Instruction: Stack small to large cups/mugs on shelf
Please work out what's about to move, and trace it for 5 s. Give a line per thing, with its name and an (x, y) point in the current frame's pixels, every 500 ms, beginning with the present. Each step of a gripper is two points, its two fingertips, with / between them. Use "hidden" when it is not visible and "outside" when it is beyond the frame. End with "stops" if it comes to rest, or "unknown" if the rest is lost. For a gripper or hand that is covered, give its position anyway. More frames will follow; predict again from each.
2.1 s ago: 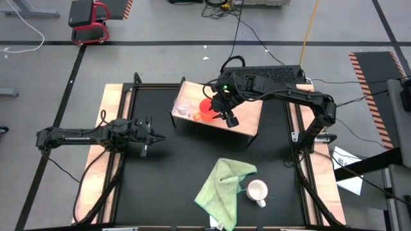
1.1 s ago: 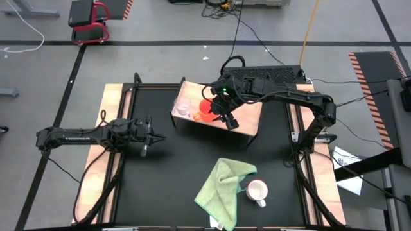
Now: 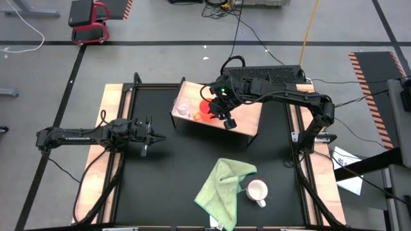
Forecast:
right gripper: (207, 114)/(209, 119) (207, 114)/(209, 117) (208, 114)/(209, 116) (211, 114)/(212, 116) (215, 112)/(216, 114) (216, 117)/(218, 119) (215, 117)/(216, 119) (217, 118)/(218, 120) stops

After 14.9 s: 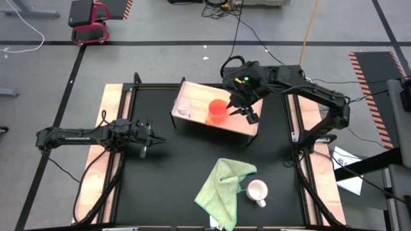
right gripper: (226, 108)/(229, 115) (237, 112)/(241, 119) (249, 115)/(252, 123) (270, 113)/(272, 123) (282, 119)/(284, 129) (286, 124)/(288, 133) (280, 127)/(281, 134) (274, 132)/(275, 137) (269, 136)/(270, 138) (263, 146)/(264, 147) (270, 151)/(271, 153)

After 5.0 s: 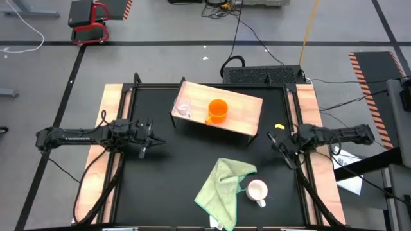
right gripper: (270, 150)/(271, 152) (270, 164)/(272, 165) (266, 175)/(268, 176) (262, 182)/(264, 183) (257, 185)/(259, 187) (252, 181)/(258, 187) (252, 180)/(261, 188) (252, 181)/(260, 188) (248, 177)/(258, 185) (245, 177)/(256, 185) (249, 176)/(258, 182)

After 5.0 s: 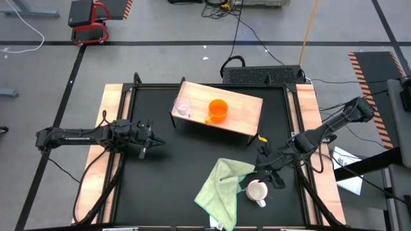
right gripper: (249, 176)/(258, 182) (251, 177)/(260, 184) (248, 179)/(259, 185) (245, 182)/(258, 185) (243, 185)/(257, 185) (242, 186)/(257, 184) (243, 186)/(256, 183) (243, 187)/(255, 183) (244, 186)/(255, 181) (248, 180)/(256, 178) (252, 174)/(258, 175)

